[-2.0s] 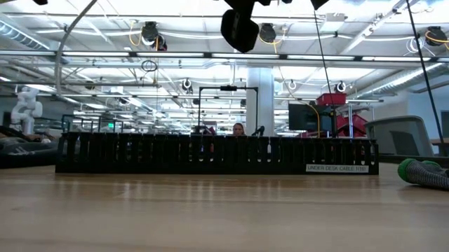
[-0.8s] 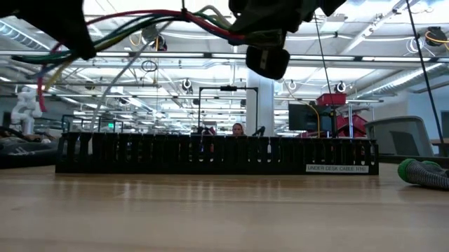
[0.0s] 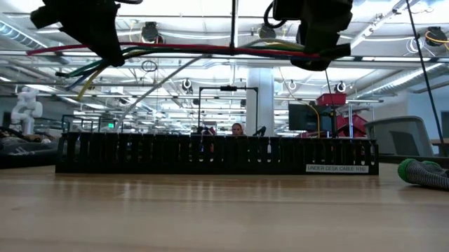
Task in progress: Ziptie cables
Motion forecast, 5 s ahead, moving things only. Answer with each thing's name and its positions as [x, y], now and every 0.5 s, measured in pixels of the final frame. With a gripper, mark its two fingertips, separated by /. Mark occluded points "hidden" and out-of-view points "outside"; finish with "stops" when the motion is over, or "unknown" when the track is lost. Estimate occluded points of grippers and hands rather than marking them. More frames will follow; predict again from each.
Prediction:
multicolored cable bundle: [195, 55] [202, 68] [209, 84] [238, 89] [253, 98] [248, 110] [243, 120] [240, 128] [236, 132] [231, 133] [229, 134]
black slotted cable tray: [217, 154] [217, 154] [217, 154] [217, 154] [215, 154] [208, 154] [201, 154] [200, 154] [197, 154] [191, 154] [189, 154]
robot's left gripper: [119, 65]/[120, 64] [123, 83]/[124, 83] [127, 105]/[129, 105] [161, 104]/[163, 103] [172, 129]/[174, 129] [161, 139]/[162, 139] [157, 141]/[158, 141] [156, 142]/[158, 142] stops
robot's right gripper: [309, 55]/[309, 56] [322, 61]/[322, 61] [338, 68]/[338, 69] [375, 71]/[375, 71] [396, 71]/[396, 71] [378, 88]/[377, 89] [378, 109]/[378, 109] [373, 131]/[373, 131] [369, 146]/[369, 146] [366, 161]/[363, 162] [382, 160]/[364, 164]

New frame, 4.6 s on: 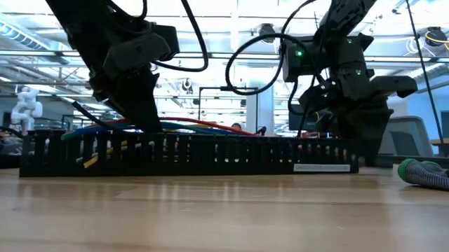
multicolored cable bundle: [230, 134] [229, 134] [228, 134] [227, 134] [226, 134] [227, 134] [227, 134] [217, 138] [192, 147] [183, 148] [180, 148]
black slotted cable tray: [190, 154] [189, 154] [187, 155] [185, 155] [183, 155] [184, 154] [186, 153] [189, 153] [196, 153] [198, 153] [199, 154]
robot's left gripper: [154, 143]/[155, 143] [154, 142]/[155, 142] [158, 136]/[158, 136] [155, 136]/[155, 136] [154, 136]/[155, 136] [154, 136]/[154, 136] [152, 136]/[152, 136] [131, 140]/[131, 141] [96, 147]/[95, 147] [81, 149]/[81, 149] [98, 147]/[96, 148]
robot's right gripper: [371, 162]/[364, 163] [384, 160]/[365, 164] [373, 152]/[356, 155] [332, 140]/[321, 144] [325, 150]/[319, 152] [321, 159]/[320, 159] [323, 159]/[322, 159] [327, 160]/[327, 160] [330, 161]/[330, 161] [333, 163]/[333, 163] [333, 164]/[330, 165]

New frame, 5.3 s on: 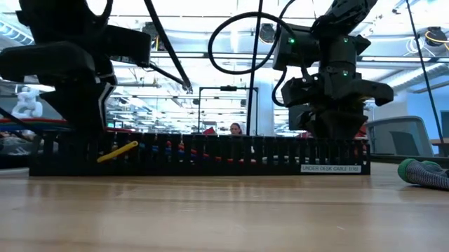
robot's left gripper: [102, 147]/[101, 148] [100, 131]/[99, 131] [107, 100]/[106, 99] [144, 72]/[145, 70] [169, 104]/[170, 103] [153, 111]/[153, 111] [142, 108]/[141, 108] stops
robot's right gripper: [334, 164]/[329, 164] [338, 157]/[326, 159] [336, 150]/[323, 153] [305, 103]/[300, 108] [283, 21]/[281, 34] [306, 58]/[297, 65] [300, 116]/[294, 119] [302, 143]/[296, 144] [298, 125]/[293, 127] [291, 138]/[287, 138] [300, 154]/[296, 154]

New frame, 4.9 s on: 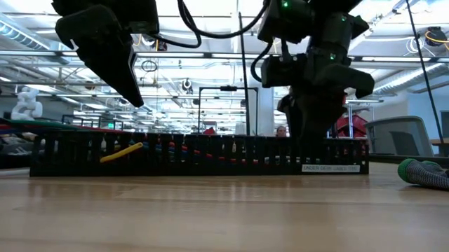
black slotted cable tray: [199, 155] [208, 155] [204, 155] [201, 155] [199, 155] [197, 155] [197, 155] [199, 155] [202, 154] stops
robot's left gripper: [139, 106]/[139, 105] [139, 105]/[139, 105] [124, 122]/[123, 123] [89, 117]/[87, 116] [84, 120]/[82, 119] [80, 127]/[79, 126] [70, 150]/[68, 151] [62, 155]/[62, 155] [64, 154]/[63, 154] [58, 154]/[58, 155] [52, 154]/[52, 154]
robot's right gripper: [301, 155]/[297, 154] [303, 163]/[300, 162] [301, 164]/[299, 164] [297, 164]/[295, 163] [294, 163]/[292, 162] [294, 162]/[292, 162] [293, 162]/[292, 162] [294, 162]/[294, 162] [308, 166]/[308, 166] [315, 167]/[315, 167] [316, 158]/[316, 158]

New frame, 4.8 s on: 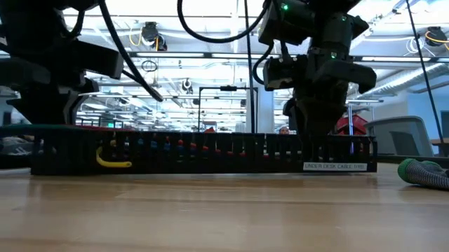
multicolored cable bundle: [181, 147] [184, 144] [186, 142] [188, 140] [185, 140] [178, 151] [173, 151] [169, 152] [165, 153] [160, 153] [158, 153]
black slotted cable tray: [204, 153] [206, 153] [208, 153] [208, 152] [199, 151] [169, 154] [164, 154] [159, 154] [157, 154] [154, 154] [153, 154]
robot's left gripper: [54, 154]/[54, 154] [52, 154]/[52, 154] [51, 154]/[51, 154] [48, 155]/[48, 155] [49, 154]/[49, 154] [32, 156]/[32, 156] [36, 157]/[34, 158] [45, 156]/[40, 157] [37, 137]/[25, 138] [95, 98]/[90, 97] [158, 96]/[158, 93]
robot's right gripper: [313, 159]/[313, 159] [322, 159]/[322, 159] [334, 159]/[334, 159] [340, 159]/[340, 159] [338, 157]/[338, 157] [358, 160]/[358, 160] [352, 161]/[348, 161] [332, 155]/[324, 153] [330, 134]/[320, 132] [321, 131]/[315, 129] [306, 128]/[301, 128]

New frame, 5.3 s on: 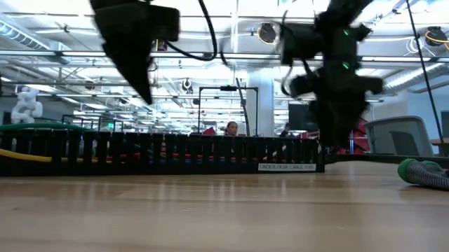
multicolored cable bundle: [158, 153] [158, 153] [158, 153] [161, 153] [167, 153] [190, 120] [203, 60] [205, 32] [196, 29] [189, 16] [203, 21]
black slotted cable tray: [153, 154] [153, 154] [153, 154] [156, 154] [160, 153] [184, 153] [234, 153] [300, 153] [306, 153] stops
robot's left gripper: [149, 103]/[149, 101] [113, 112]/[110, 112] [93, 113]/[90, 113] [89, 111]/[86, 112] [92, 110]/[89, 111] [99, 108]/[97, 109] [105, 106]/[103, 107] [128, 65]/[130, 64] [158, 20]/[162, 17] outside outside
robot's right gripper: [341, 148]/[331, 148] [335, 152]/[323, 152] [326, 153]/[315, 153] [326, 164]/[320, 163] [330, 165]/[329, 164] [307, 87]/[306, 87] outside outside outside outside outside

